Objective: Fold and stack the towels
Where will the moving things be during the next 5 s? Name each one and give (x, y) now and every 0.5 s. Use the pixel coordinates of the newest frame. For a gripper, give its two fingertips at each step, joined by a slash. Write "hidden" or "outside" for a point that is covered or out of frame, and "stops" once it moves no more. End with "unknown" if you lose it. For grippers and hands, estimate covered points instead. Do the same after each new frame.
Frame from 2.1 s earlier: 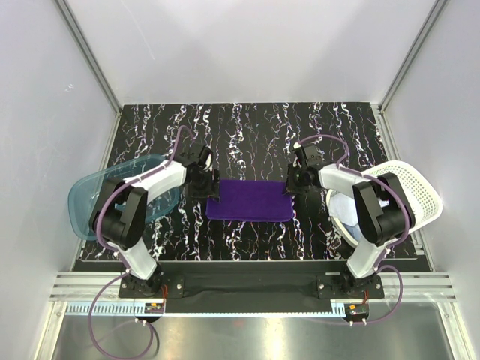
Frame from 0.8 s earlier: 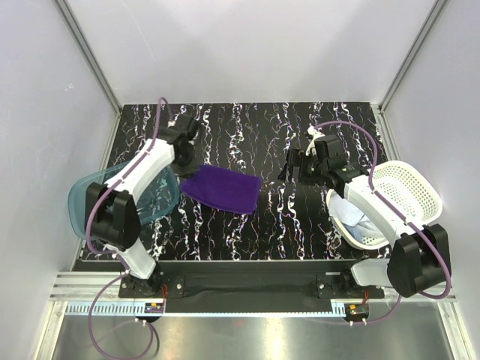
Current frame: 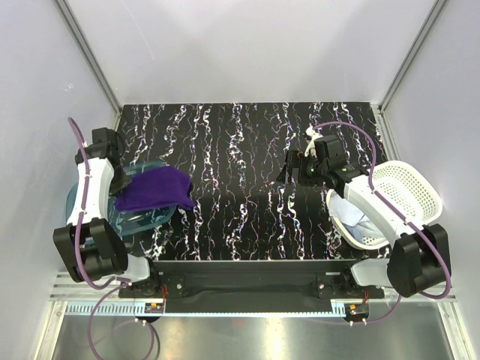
purple towel: (155, 189) (146, 197) (136, 205) (127, 211) stops
white towel: (359, 204) (359, 204) (359, 204) (359, 204) (359, 204) (359, 204) (359, 204) (363, 199) (325, 130) (285, 180) (273, 212)
left gripper: (121, 194)/(118, 195) (113, 194)/(110, 195) (103, 184)/(93, 185) (94, 175)/(77, 176) (163, 160)/(150, 166) (220, 163)/(209, 173) (228, 185)/(215, 194) (229, 190)/(217, 200) (224, 182)/(212, 192) (211, 179)/(198, 189) (220, 177)/(208, 186)
right gripper: (276, 180)/(289, 183) (275, 182)/(288, 185) (274, 181)/(288, 185) (273, 181)/(287, 184) (300, 159)/(313, 167) (342, 150)/(354, 162) (362, 178)/(375, 195) (373, 177)/(378, 183) (332, 108)/(334, 111) (283, 170)/(293, 173) (268, 192)/(281, 196)

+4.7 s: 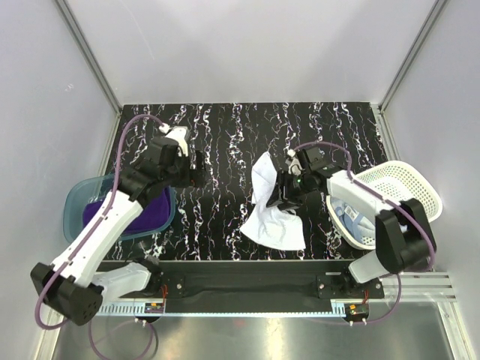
white towel: (273, 212) (273, 212) (273, 212) (274, 211) (275, 211) (275, 212) (275, 213) (268, 216) (255, 220) (246, 221) (246, 222)
left gripper: (207, 179)/(194, 188) (230, 176)/(219, 184) (247, 188)/(238, 196) (250, 214)/(243, 222) (245, 224)/(239, 227) (241, 223)/(235, 227) (246, 221)/(242, 224) (236, 223)/(232, 225) (218, 231)/(214, 234) (225, 212)/(216, 215) (245, 166)/(232, 170)
right gripper: (266, 206)/(281, 210) (270, 180)/(282, 184) (273, 166)/(282, 169) (274, 167)/(280, 168) (267, 165)/(270, 167) (270, 169)/(274, 171) (274, 172)/(278, 173) (276, 168)/(279, 168) (270, 169)/(275, 169) (267, 173)/(276, 175) (272, 175)/(286, 179)

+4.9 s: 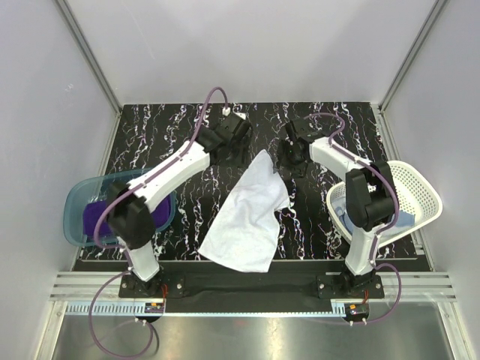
white towel: (246, 221) (245, 226) (243, 231) stops
left gripper: (247, 166)/(234, 169) (230, 166)/(216, 171) (212, 167)/(198, 173) (220, 171)/(207, 176) (242, 174)/(229, 176) (263, 178)/(251, 176) (271, 182)/(261, 179) (270, 183)/(265, 181) (258, 173)/(255, 174) (242, 171)/(239, 172) (230, 182)/(227, 183)
right gripper: (275, 172)/(288, 176) (259, 193)/(270, 200) (244, 214)/(252, 223) (248, 216)/(255, 225) (262, 206)/(270, 213) (277, 196)/(285, 202) (282, 194)/(290, 199) (282, 195)/(290, 200) (275, 192)/(284, 197) (265, 191)/(275, 196) (256, 193)/(268, 197)

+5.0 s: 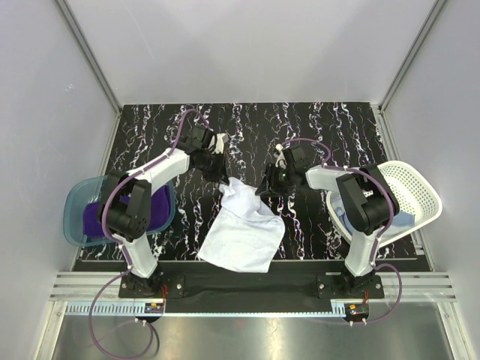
white towel: (243, 230) (243, 230) (247, 224) (251, 204) (263, 176) (272, 187) (258, 192) (247, 187) stops
left gripper: (229, 183)/(226, 184) (229, 183)/(226, 184) (223, 176)/(220, 177) (219, 151)/(216, 153) (222, 136)/(220, 139) (227, 145)/(226, 148) (232, 129)/(231, 132) (231, 128)/(228, 131) (225, 144)/(219, 150) (219, 160)/(209, 168) (223, 163)/(212, 170)
right gripper: (256, 193)/(267, 197) (254, 191)/(262, 192) (268, 182)/(271, 183) (286, 155)/(288, 157) (309, 139)/(312, 142) (320, 146)/(322, 149) (301, 134)/(302, 136) (283, 139)/(287, 141) (277, 159)/(284, 162) (271, 179)/(281, 182) (271, 184)/(282, 187)

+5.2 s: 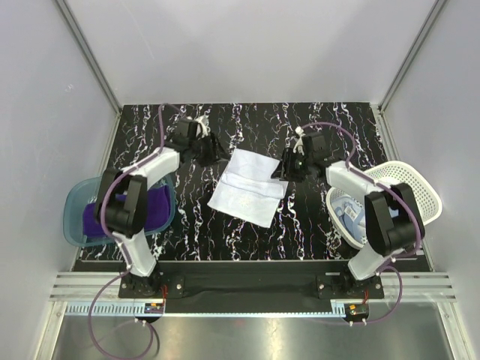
left gripper: (229, 158)/(217, 165) (240, 165)/(227, 168) (233, 186)/(221, 188) (231, 186)/(219, 188) (228, 185)/(217, 188) (226, 185)/(215, 188) (228, 189)/(220, 192) stops
right gripper: (271, 177)/(283, 181) (268, 179)/(281, 181) (266, 197)/(280, 197) (271, 192)/(283, 193) (275, 187)/(287, 189) (280, 182)/(291, 185) (283, 198)/(291, 202) (283, 204)/(289, 208) stops

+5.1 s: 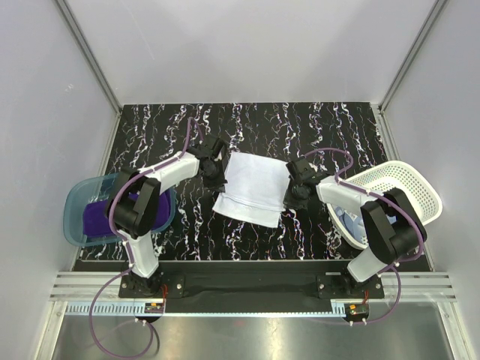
white towel: (253, 190) (253, 190) (253, 190) (251, 190) (248, 197) (248, 198) (248, 202) stops
left gripper: (225, 191)/(222, 193) (226, 191)/(223, 192) (225, 188)/(222, 189) (222, 183)/(219, 184) (214, 208)/(211, 210) (213, 211)/(210, 212) (211, 217)/(208, 218) (212, 217)/(204, 218) (221, 210)/(209, 210) (227, 197)/(214, 198) (232, 184)/(220, 186)
right gripper: (283, 206)/(287, 208) (283, 205)/(287, 207) (282, 203)/(285, 204) (277, 196)/(280, 198) (276, 223)/(279, 224) (278, 224)/(281, 225) (279, 231)/(283, 233) (276, 232)/(285, 235) (271, 218)/(283, 222) (276, 204)/(287, 207) (281, 190)/(292, 192)

